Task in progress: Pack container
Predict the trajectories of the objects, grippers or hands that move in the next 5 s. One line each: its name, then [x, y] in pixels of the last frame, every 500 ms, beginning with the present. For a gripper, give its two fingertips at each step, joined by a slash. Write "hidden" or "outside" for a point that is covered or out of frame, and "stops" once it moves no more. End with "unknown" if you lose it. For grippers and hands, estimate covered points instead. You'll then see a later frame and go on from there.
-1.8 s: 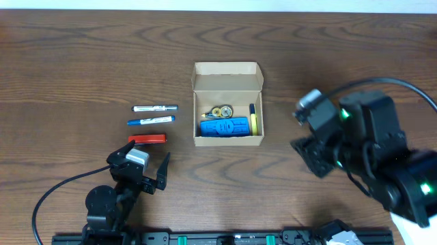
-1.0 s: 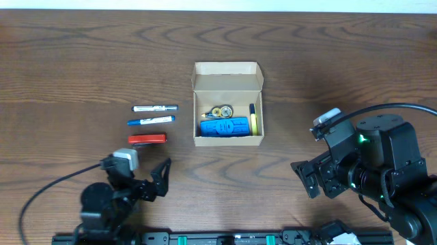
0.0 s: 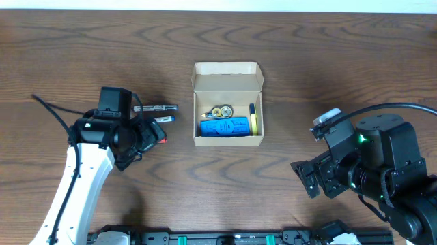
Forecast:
red stapler: [147, 140] [147, 140] [147, 140] [147, 140] hidden [148, 149] [147, 135] hidden hidden hidden hidden
robot's left gripper: [135, 154]/[162, 134] [134, 155]/[152, 128] [142, 150]/[159, 122] [146, 156]/[159, 132] [151, 154]/[159, 140] [154, 150]/[155, 147] [148, 143]/[150, 140] [160, 116]/[164, 116] [199, 100]/[201, 103] [215, 101]/[214, 105] [213, 106]/[213, 109]

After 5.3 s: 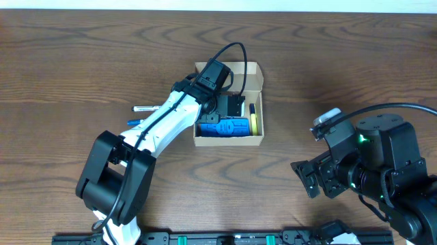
white marker with blue cap: [151, 120] [151, 120] [151, 120] [151, 120] [151, 120] [151, 120] [151, 121] [150, 123] [150, 125] [149, 128] [162, 109]
robot's left gripper: [214, 99]/[213, 115] [213, 91]/[218, 109] [155, 83]/[175, 93] [129, 97]/[162, 85] [141, 121]/[161, 97] [146, 135]/[163, 111] [149, 136]/[160, 116] [149, 137]/[159, 119] [151, 133]/[155, 126] [151, 141]/[152, 140] [175, 99]/[176, 99]

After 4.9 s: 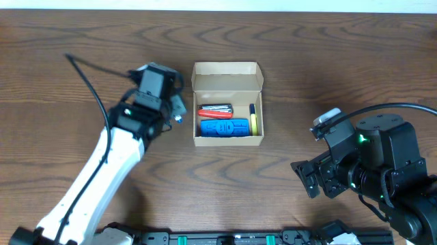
white marker with blue cap: [162, 109] hidden hidden hidden [225, 119] stops
robot's left gripper: [169, 100]/[170, 99] [203, 108]/[203, 110] [224, 113]/[223, 115] [223, 117]/[222, 124] [223, 105]/[226, 122] [153, 77]/[174, 81] [134, 104]/[157, 91] [142, 118]/[158, 94] [150, 119]/[163, 97] [154, 118]/[165, 98] [159, 113]/[161, 109]

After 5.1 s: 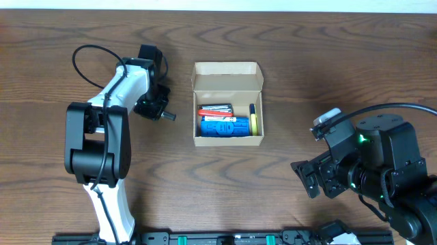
white marker with black cap: [154, 110] [159, 103] [192, 97] hidden hidden hidden hidden hidden hidden hidden hidden
robot's left gripper: [159, 114]/[159, 113] [157, 93]/[159, 92] [206, 108]/[207, 109] [223, 115]/[222, 117] [219, 112]/[217, 122] [217, 113]/[217, 115] [201, 84]/[201, 84] [159, 73]/[159, 73] [173, 76]/[173, 76] [190, 84]/[190, 84] [200, 82]/[201, 82]
robot's right gripper: [293, 165]/[331, 143] [293, 165]/[331, 143] [293, 165]/[331, 143] [293, 165]/[331, 143] [293, 165]/[331, 143] [293, 165]/[331, 143] [292, 166]/[330, 143] [288, 139]/[297, 134] [284, 105]/[284, 105] [264, 87]/[264, 87] [254, 83]/[254, 83]

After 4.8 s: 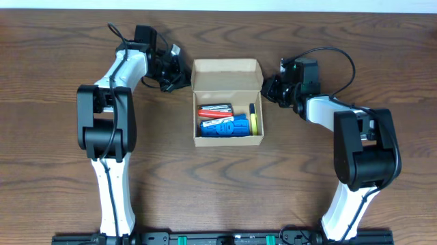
cardboard box with hinged lid: [227, 103] [226, 97] [226, 97] [226, 103] [226, 112] [227, 118] stops
robot's left gripper: [196, 81]/[197, 81] [200, 78]/[200, 77] [199, 65]/[200, 65] [196, 64]/[196, 64] [192, 93]/[193, 93] [183, 98]/[183, 98] [193, 122]/[194, 122] [193, 132]/[194, 132] [192, 134]/[192, 134] [196, 131]/[196, 132] [194, 138]/[194, 138]
robot's right gripper: [256, 85]/[256, 85] [250, 78]/[250, 78] [251, 71]/[251, 71] [250, 69]/[250, 69] [251, 76]/[251, 76] [260, 106]/[260, 106] [265, 118]/[265, 118] [259, 129]/[259, 129] stops

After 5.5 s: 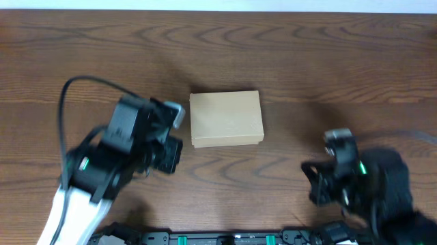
robot's left gripper: [181, 145]/[181, 146] [164, 164]/[195, 180] [164, 165]/[195, 179] [132, 151]/[166, 160] [145, 149]/[176, 161] stops
robot's right gripper: [304, 166]/[304, 166] [292, 189]/[322, 186] [294, 185]/[320, 190] [294, 185]/[319, 191] [294, 185]/[319, 191] [294, 185]/[319, 191] [297, 182]/[324, 186] [273, 175]/[303, 160] [269, 181]/[298, 166] stops

